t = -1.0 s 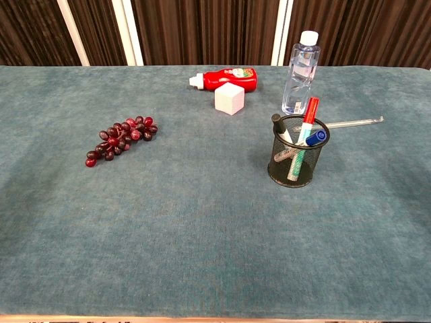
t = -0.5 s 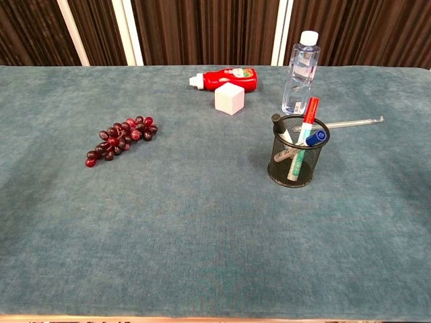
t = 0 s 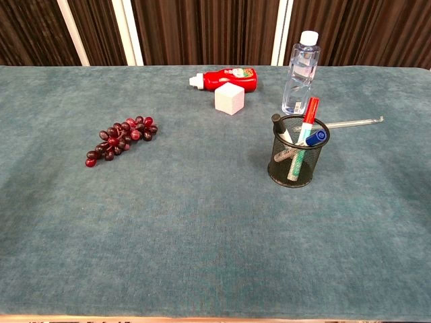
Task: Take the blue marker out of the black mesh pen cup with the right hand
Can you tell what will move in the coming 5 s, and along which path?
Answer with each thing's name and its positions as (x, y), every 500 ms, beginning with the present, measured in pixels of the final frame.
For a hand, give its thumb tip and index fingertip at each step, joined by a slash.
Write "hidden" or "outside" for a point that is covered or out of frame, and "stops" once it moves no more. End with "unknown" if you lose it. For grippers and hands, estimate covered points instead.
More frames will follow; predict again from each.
right robot hand: outside outside (421, 139)/(395, 67) (372, 149)/(353, 100) (337, 147)/(325, 117) (318, 147)/(311, 124) (310, 147)/(307, 127) (310, 142)/(308, 131) (313, 143)/(306, 130) (315, 147)/(307, 132) (318, 143)/(317, 134)

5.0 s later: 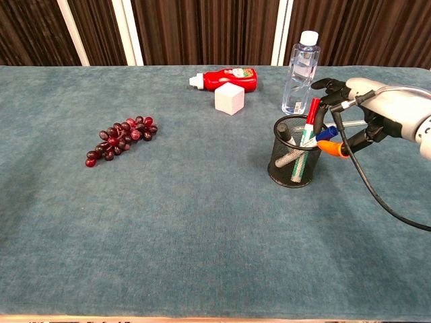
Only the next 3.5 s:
blue-capped marker: (307, 147) (308, 130) (357, 13) (389, 49) (371, 109) (349, 133) (354, 194) (354, 194)
black-capped marker: (292, 144) (287, 135) (307, 128) (295, 126) (288, 139) stops
right robot hand: (318, 143)/(317, 134) (321, 122)/(318, 111) (378, 0)/(377, 0) (403, 37)/(404, 23) (383, 102)/(381, 93) (362, 123)/(356, 109) (377, 168)/(388, 113) outside

